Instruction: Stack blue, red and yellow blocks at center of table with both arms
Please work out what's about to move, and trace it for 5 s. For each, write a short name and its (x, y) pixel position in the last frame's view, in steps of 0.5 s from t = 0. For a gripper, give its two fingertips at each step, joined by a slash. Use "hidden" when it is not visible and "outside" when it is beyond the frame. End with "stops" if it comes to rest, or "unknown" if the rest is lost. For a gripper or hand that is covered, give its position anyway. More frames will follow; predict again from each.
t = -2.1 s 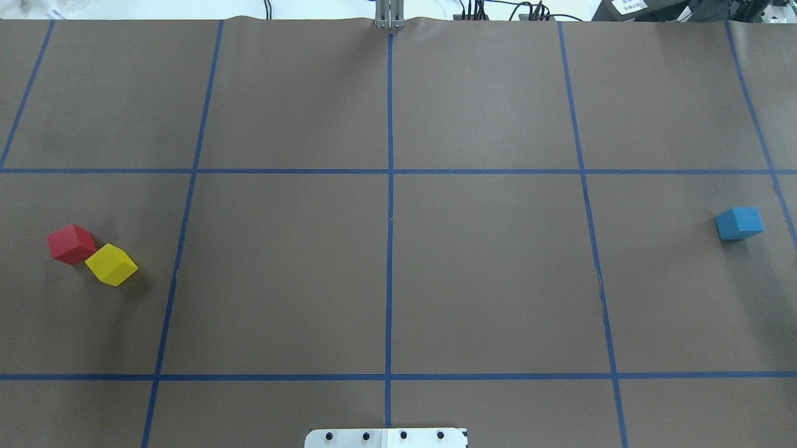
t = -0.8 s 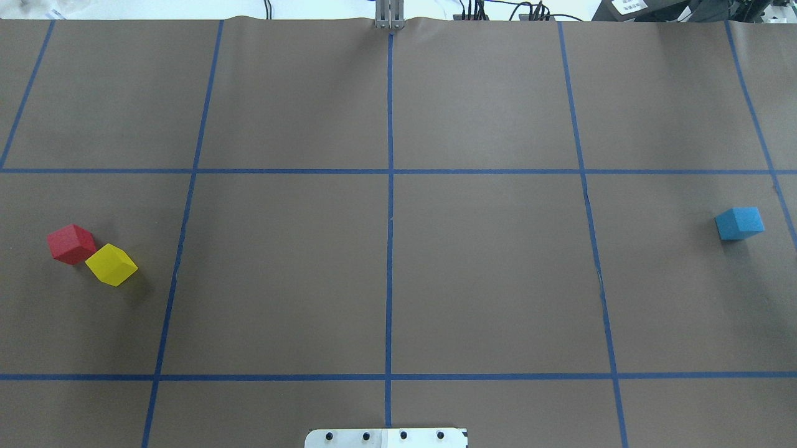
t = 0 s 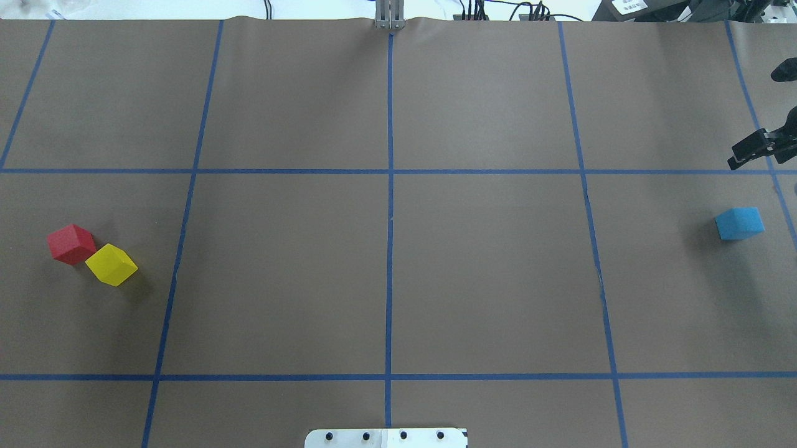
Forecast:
blue block: (740, 224) (740, 224) (740, 224) (736, 224) (733, 223) (730, 219) (678, 195) (562, 173) (431, 188) (395, 202) (392, 213)
robot's right gripper: (732, 166)/(775, 161) (714, 183)/(757, 178) (714, 200)/(756, 195) (721, 216)/(763, 211) (722, 231)/(762, 226) (719, 225)/(744, 223) (677, 187)/(705, 184) (540, 177)/(570, 174) (415, 194)/(443, 195) (382, 205)/(409, 206) (380, 215)/(406, 217)

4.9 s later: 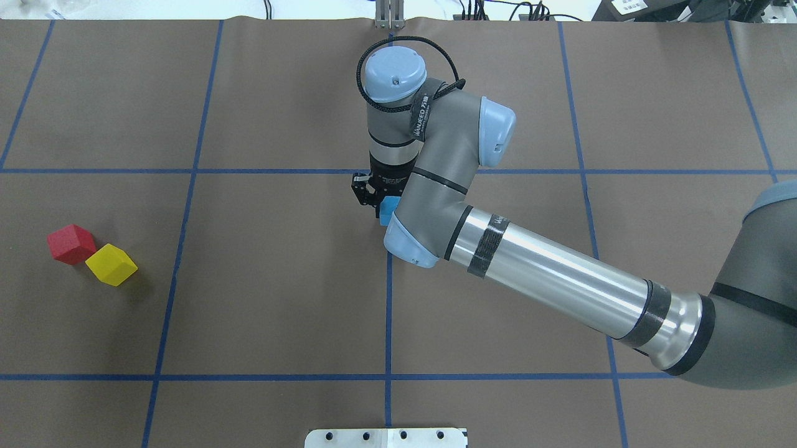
robot's left gripper: outside outside outside outside outside/(21, 162) (11, 221)/(59, 203) (28, 243)/(76, 226) (34, 245)/(83, 229) (43, 252)/(91, 237) (52, 256)/(91, 244) (57, 249)/(86, 241)
robot's right gripper: (380, 214)/(406, 215) (378, 220)/(405, 221) (364, 210)/(410, 214) (403, 154)/(451, 162) (497, 124)/(545, 127) (562, 115)/(609, 114) (570, 113)/(617, 112) (573, 111)/(620, 110) stops

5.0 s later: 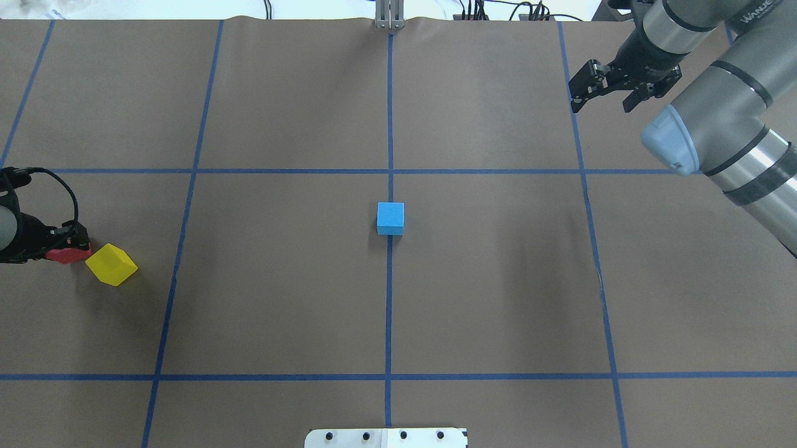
red block: (68, 245) (121, 211) (251, 203) (370, 190) (377, 192) (382, 195) (388, 198) stops
robot's left gripper: (58, 249)/(86, 242) (118, 208)/(149, 205) (281, 205)/(312, 206) (361, 192)/(391, 194) (366, 191)/(394, 195) (369, 198)/(397, 203) (377, 200)/(404, 203) (377, 205)/(405, 207) (376, 206)/(404, 207) (371, 204)/(412, 206) (349, 184)/(401, 186)
robot's right gripper: (576, 111)/(623, 110) (584, 118)/(632, 117) (615, 123)/(663, 122) (718, 130)/(767, 128) outside outside stops

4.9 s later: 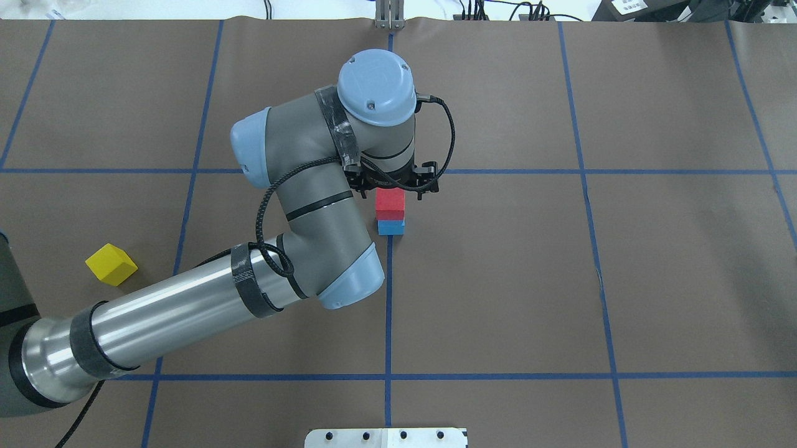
yellow block: (112, 265) (112, 265) (112, 265) (112, 265) (112, 265) (112, 265) (112, 265) (112, 265) (118, 260) (131, 249) (144, 238)
robot's left gripper: (365, 192)/(416, 194) (236, 191)/(291, 198) (82, 233)/(142, 236) (82, 230)/(129, 252) (84, 230)/(121, 261) (85, 232)/(121, 262) (84, 236)/(119, 265) (85, 238)/(120, 267) (89, 243)/(123, 270) (101, 251)/(122, 267) (119, 237)/(143, 254)

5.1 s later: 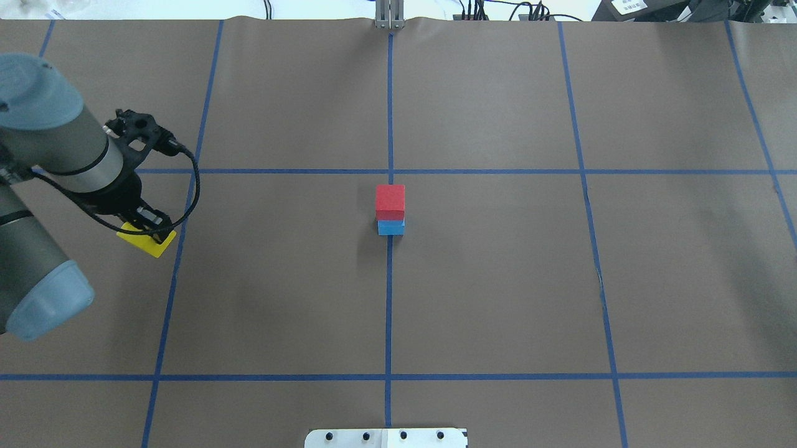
yellow block: (147, 235) (237, 188) (330, 164) (377, 174) (383, 185) stops
robot's left gripper: (134, 224)/(160, 239) (226, 174)/(260, 184) (315, 152)/(349, 157) (361, 169)/(392, 171) (368, 184)/(399, 185) (369, 184)/(399, 186) (371, 182)/(401, 184) (371, 183)/(402, 185) (362, 173)/(414, 175) (246, 155)/(306, 163) outside/(43, 141)

